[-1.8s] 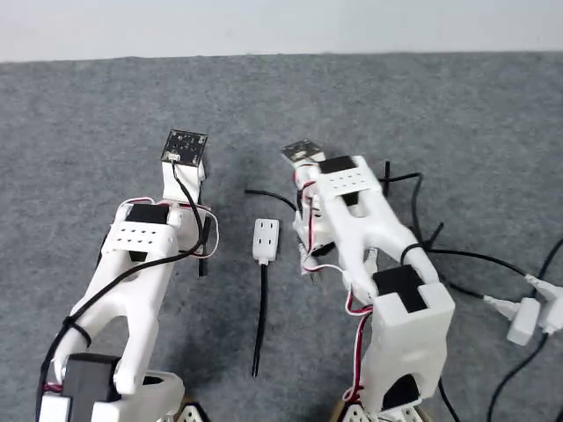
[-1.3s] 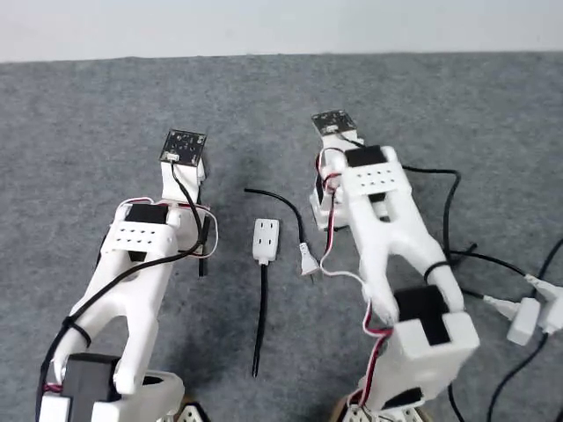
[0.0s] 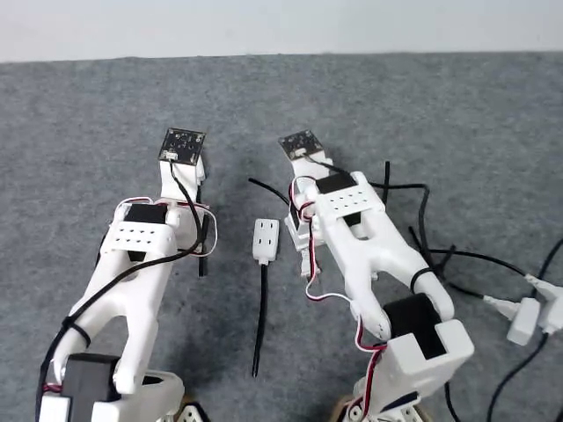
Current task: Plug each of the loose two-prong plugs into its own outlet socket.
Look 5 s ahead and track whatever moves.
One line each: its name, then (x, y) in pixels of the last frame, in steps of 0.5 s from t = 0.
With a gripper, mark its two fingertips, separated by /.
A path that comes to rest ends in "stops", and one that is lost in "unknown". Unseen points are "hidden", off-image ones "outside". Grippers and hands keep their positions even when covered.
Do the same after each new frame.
white plug with curved black cord: (296, 228) (296, 228) (296, 228) (300, 230) (290, 193) (259, 187) (246, 193) (252, 202) (257, 210) (255, 204) (253, 198)
left gripper: (191, 206)/(201, 206) (191, 206)/(201, 206) (191, 206)/(201, 206) (191, 206)/(201, 206) (196, 228)/(206, 230) (206, 247)/(216, 253) (216, 244)/(225, 251) (229, 235)/(238, 242) (236, 229)/(244, 237) (219, 232)/(227, 240) (202, 235)/(211, 242)
right gripper: (296, 240)/(312, 234) (294, 253)/(313, 245) (296, 262)/(315, 254) (306, 262)/(324, 255) (298, 236)/(316, 230) (267, 240)/(284, 232) (255, 248)/(272, 239) (256, 248)/(273, 238) stops

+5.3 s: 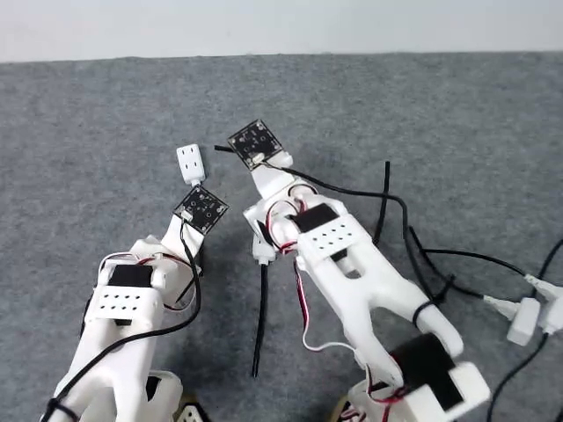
white plug with curved black cord: (252, 195) (253, 200) (254, 205) (254, 207) (252, 204) (261, 205) (277, 210) (275, 209) (273, 208) (295, 196) (432, 177)
white outlet socket with black cord: (263, 283) (266, 287) (270, 291) (273, 295) (276, 301) (279, 305) (283, 307) (286, 308) (290, 309) (309, 299) (421, 282)
right gripper: (258, 244)/(274, 234) (261, 245)/(277, 234) (264, 246)/(279, 235) (267, 246)/(281, 234) (270, 242)/(285, 231) (278, 243)/(293, 232) (289, 246)/(304, 236) (286, 247)/(303, 239) (284, 247)/(302, 242) (302, 238)/(322, 235) (429, 219)/(448, 222)

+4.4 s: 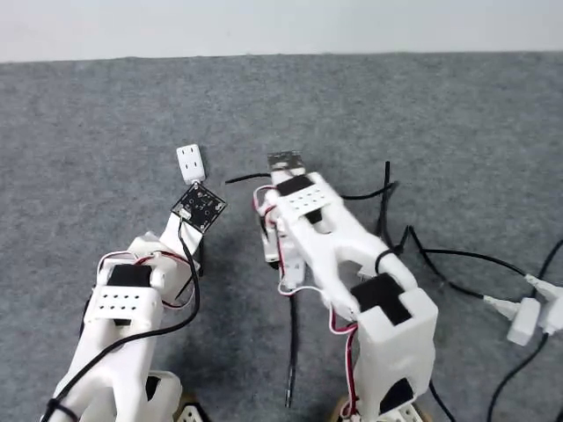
white plug with curved black cord: (272, 207) (399, 169) (516, 207) (448, 228) stops
white outlet socket with black cord: (292, 309) (391, 275) (500, 303) (457, 302) stops
white outlet socket with black cord: (195, 199) (195, 199) (195, 199) (195, 199) (196, 198) (196, 204) (198, 217) (209, 246) (217, 272) (222, 296) (226, 319)
left gripper: (191, 236)/(200, 244) (190, 236)/(200, 243) (183, 233)/(201, 240) (168, 219)/(208, 225) (175, 171)/(205, 170) (182, 169)/(209, 166) (189, 181)/(214, 178) (197, 204)/(224, 200) (204, 224)/(233, 220) (209, 239)/(241, 236) (214, 255)/(249, 252)
right gripper: (281, 248)/(301, 244) (397, 213)/(416, 214) (517, 237)/(534, 248) (468, 237)/(483, 252) (395, 245)/(413, 247) (380, 250)/(399, 251) (381, 253)/(398, 255) (381, 251)/(398, 253) (379, 250)/(397, 251) (375, 250)/(394, 251) (370, 250)/(391, 251)

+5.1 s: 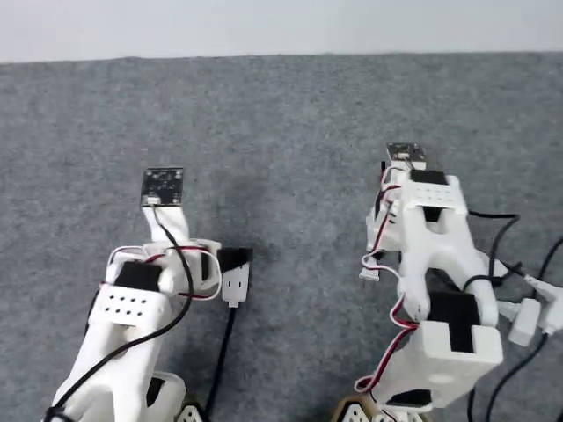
white plug with straighter black cord: (376, 229) (377, 229) (361, 219) (320, 192) (273, 195) (250, 239) (258, 239) (257, 223) (247, 222) (243, 229) (237, 233)
white outlet socket with black cord: (227, 324) (227, 324) (227, 324) (227, 324) (227, 324) (227, 324) (227, 324) (227, 324) (227, 324) (233, 330) (241, 338)
left gripper: (215, 258)/(251, 255) (212, 260)/(249, 257) (205, 260)/(236, 259) (189, 259)/(207, 261) (189, 262)/(199, 268) (211, 265)/(220, 273) (198, 242)/(207, 248) (150, 222)/(160, 222) (150, 222)/(160, 221) (150, 222)/(160, 221) (144, 222)/(155, 220)
right gripper: (369, 250)/(391, 251) (366, 256)/(386, 257) (351, 254)/(370, 253) (317, 239)/(336, 235) (278, 252)/(296, 244) (256, 285)/(273, 275) (252, 280)/(269, 272) (241, 270)/(259, 265) (229, 270)/(248, 266) (229, 276)/(247, 272) (230, 283)/(249, 276)

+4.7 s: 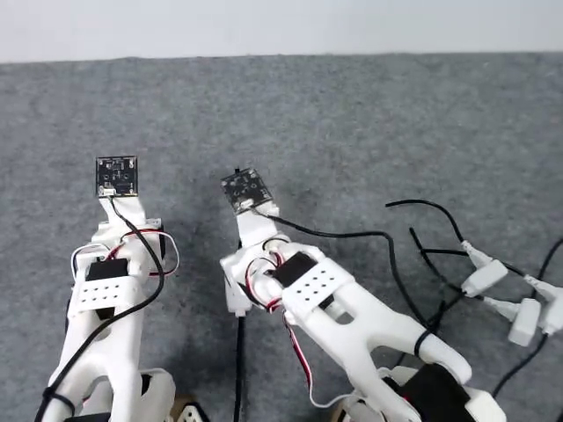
white plug with straighter black cord: (241, 236) (234, 231) (232, 231) (281, 190) (444, 168) hidden hidden (498, 195) stops
white outlet socket with black cord: (238, 335) (242, 340) (243, 341) (281, 307) (399, 290) (475, 274) (493, 262) (482, 254) stops
left gripper: (150, 222)/(160, 221) (141, 222)/(151, 220) (105, 221)/(114, 217) (106, 216)/(116, 213) (119, 216)/(129, 213) (118, 222)/(130, 219) (111, 234)/(124, 230) (104, 248)/(116, 245) (115, 277)/(126, 274) (122, 288)/(134, 285) (123, 289)/(135, 287)
right gripper: (230, 282)/(248, 276) (230, 284)/(249, 276) (230, 285)/(249, 277) (270, 248)/(288, 242) (412, 219)/(431, 223) (502, 231)/(518, 241) (491, 255)/(505, 263) (426, 281)/(438, 285) (397, 301)/(409, 303) (393, 303)/(404, 304) (392, 308)/(404, 309)

